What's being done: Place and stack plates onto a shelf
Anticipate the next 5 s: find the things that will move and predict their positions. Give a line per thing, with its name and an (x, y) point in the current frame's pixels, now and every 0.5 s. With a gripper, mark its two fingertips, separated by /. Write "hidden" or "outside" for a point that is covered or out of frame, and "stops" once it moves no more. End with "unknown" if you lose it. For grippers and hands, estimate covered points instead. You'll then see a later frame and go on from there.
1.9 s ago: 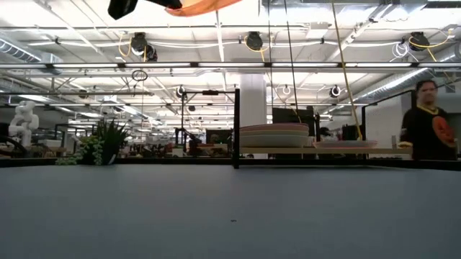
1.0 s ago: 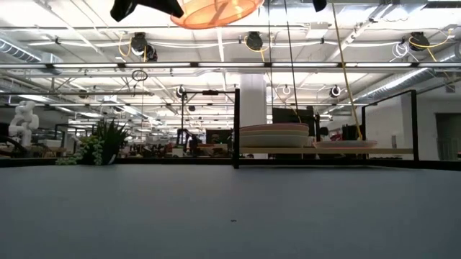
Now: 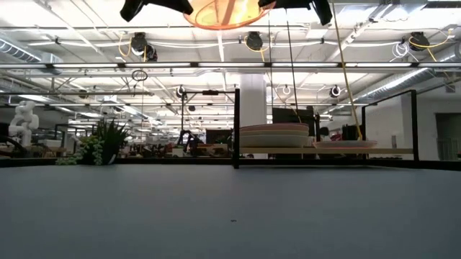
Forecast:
translucent orange plate: (229, 9) (225, 11) (225, 14) (236, 15) (246, 16) (257, 17) (299, 44) (328, 68) (339, 87) (343, 105) (343, 122)
robot's left gripper: (192, 12)/(192, 12) (190, 15)/(190, 15) (190, 16)/(190, 16) (192, 8)/(194, 4) (175, 12)/outside (141, 9)/outside (140, 15)/outside (148, 28)/(161, 8) (159, 24)/(172, 3) (164, 18)/outside (164, 19)/outside
robot's right gripper: (260, 9)/(261, 11) (259, 8)/(262, 13) (262, 16)/(264, 19) (265, 25)/(265, 25) (265, 25)/(265, 25) (292, 23)/(292, 23) (332, 45)/(332, 45) (350, 69)/(350, 69) (355, 97)/(355, 97) (358, 109)/(358, 109) (358, 125)/(358, 125)

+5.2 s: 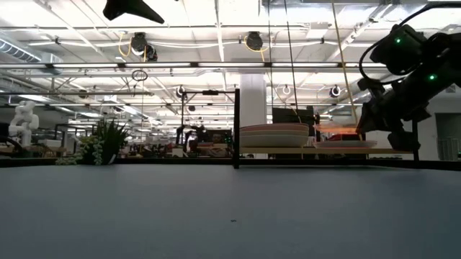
translucent orange plate: (342, 129) (344, 134) (344, 142) stops
robot's left gripper: (165, 21)/outside (177, 21)/outside (177, 20)/outside (178, 19)/outside (180, 16)/outside (185, 10)/outside (186, 3)/outside outside (146, 31)/(146, 31) (141, 62)/(141, 62) (139, 60)/(139, 60)
robot's right gripper: (358, 132)/(358, 132) (358, 132)/(359, 134) (357, 127)/(360, 134) (350, 120)/(353, 129) (326, 84)/(329, 94) (318, 50)/(318, 50) (321, 14)/(321, 14) (330, 27)/(330, 27) (350, 30)/(350, 30) (369, 76)/(369, 76) (372, 82)/(372, 82)

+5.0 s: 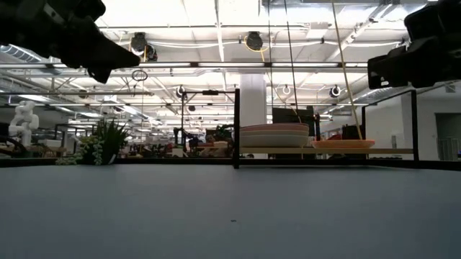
robot's left gripper: (139, 60)/(139, 60) (134, 42)/(134, 42) (137, 17)/(137, 17) (135, 12)/(135, 12) (145, 7)/(144, 7) (148, 30)/(148, 30) (142, 38)/(142, 38) (112, 36)/(112, 36) (99, 33)/(99, 33) (102, 58)/(102, 58) (105, 59)/(105, 59)
robot's right gripper: (372, 82)/(372, 82) (368, 87)/(368, 87) (368, 95)/(368, 95) (376, 93)/(376, 93) (375, 84)/(375, 84) (381, 74)/(381, 74) (388, 74)/(388, 74) (388, 77)/(388, 77) (384, 78)/(384, 78) (384, 80)/(384, 80) (375, 72)/(375, 72)

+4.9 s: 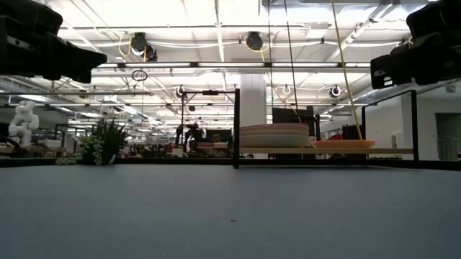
robot's right gripper: (376, 79)/(376, 79) (368, 78)/(368, 78) (361, 80)/(361, 80) (365, 78)/(365, 78) stops

